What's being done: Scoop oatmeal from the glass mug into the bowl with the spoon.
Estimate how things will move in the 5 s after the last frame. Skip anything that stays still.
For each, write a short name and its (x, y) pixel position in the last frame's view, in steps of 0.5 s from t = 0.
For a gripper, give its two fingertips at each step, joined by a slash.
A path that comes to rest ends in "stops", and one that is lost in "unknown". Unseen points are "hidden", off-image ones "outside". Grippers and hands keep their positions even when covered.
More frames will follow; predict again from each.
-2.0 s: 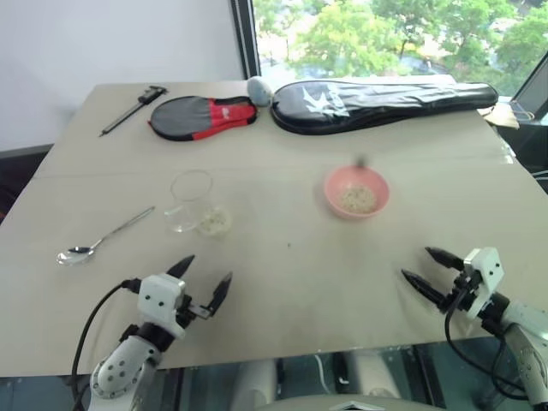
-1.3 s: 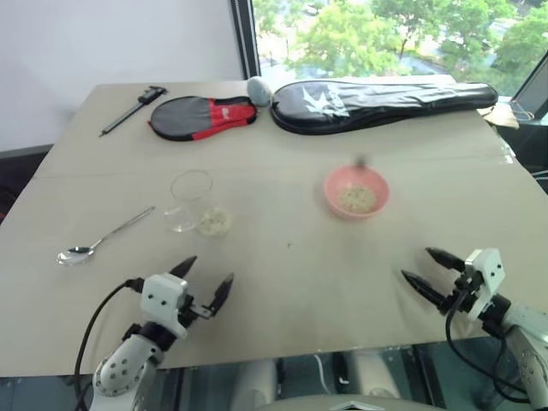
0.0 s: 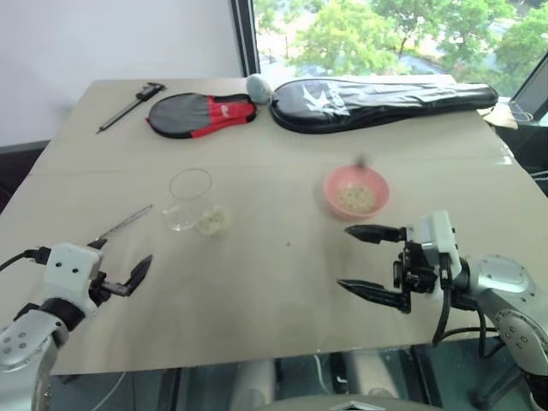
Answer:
metal spoon: (102, 238) (102, 238) (102, 238) (83, 249) (61, 163) (141, 128) (251, 159) (297, 170) (301, 164) (337, 149) (340, 148)
left gripper: (108, 239)/(152, 254) (75, 218)/(115, 235) (112, 229)/(122, 235) (89, 241)/(95, 245) (63, 159)/(69, 161) (141, 123)/(148, 126) (252, 154)/(257, 158) (299, 165)/(303, 170) (274, 156)/(295, 176) (164, 189)/(197, 193) (149, 215)/(173, 215)
right gripper: (337, 281)/(344, 229) (328, 280)/(336, 225) (325, 278)/(336, 223) (327, 275)/(334, 220) (326, 258)/(334, 208) (319, 204)/(330, 170) (305, 155)/(316, 144) (305, 134)/(313, 132) (313, 129)/(320, 127) (349, 117)/(357, 114) (353, 116)/(360, 112)

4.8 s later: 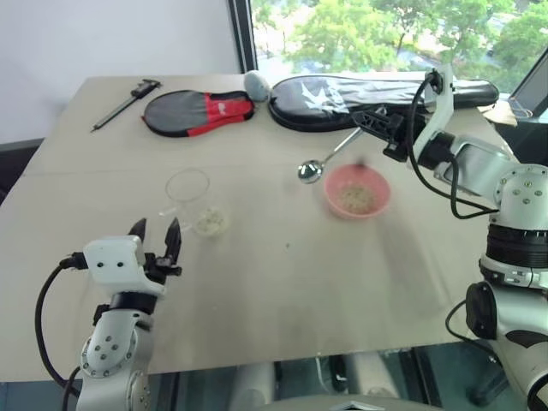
metal spoon: (338, 149) (341, 146) (339, 143) (305, 152) (292, 171) (290, 185) (304, 175) (333, 152) (352, 142) (368, 134) (400, 143)
glass mug: (199, 205) (196, 205) (202, 211) (246, 194) (278, 184) (283, 187) (289, 184) (301, 177) (305, 174) (304, 173) (290, 170)
left gripper: (146, 218)/(176, 217) (154, 211)/(169, 213) (167, 202)/(174, 206) (216, 174)/(221, 179) (255, 156)/(258, 162) (266, 154)/(268, 159) (272, 150)/(274, 156) (282, 143)/(283, 150) (287, 141)/(288, 148) (287, 141)/(289, 148) (269, 142)/(271, 148)
right gripper: (351, 116)/(359, 113) (355, 115)/(363, 111) (353, 110)/(361, 106) (319, 114)/(326, 110) (298, 136)/(303, 132) (293, 154)/(298, 150) (313, 144)/(319, 140) (349, 121)/(356, 116) (375, 113)/(381, 109) (397, 108)/(403, 104) (426, 116)/(432, 113)

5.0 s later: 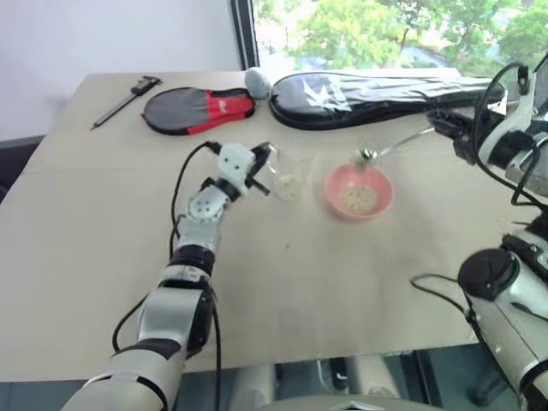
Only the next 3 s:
metal spoon: (400, 143) (382, 161) (349, 128) (315, 117) (294, 168) (287, 186) (289, 185)
glass mug: (290, 170) (269, 169) (271, 176) (273, 182) (279, 189) stops
left gripper: (269, 142)/(271, 148) (245, 146)/(249, 152) (245, 156)/(250, 162) (246, 164)/(251, 170) (252, 168)/(257, 175) (245, 166)/(259, 179) (222, 193)/(246, 205)
right gripper: (426, 116)/(432, 113) (390, 131)/(396, 128) (361, 91)/(368, 88) (328, 76)/(336, 73) (292, 122)/(299, 118) (301, 110)/(329, 104) (341, 140)/(365, 129)

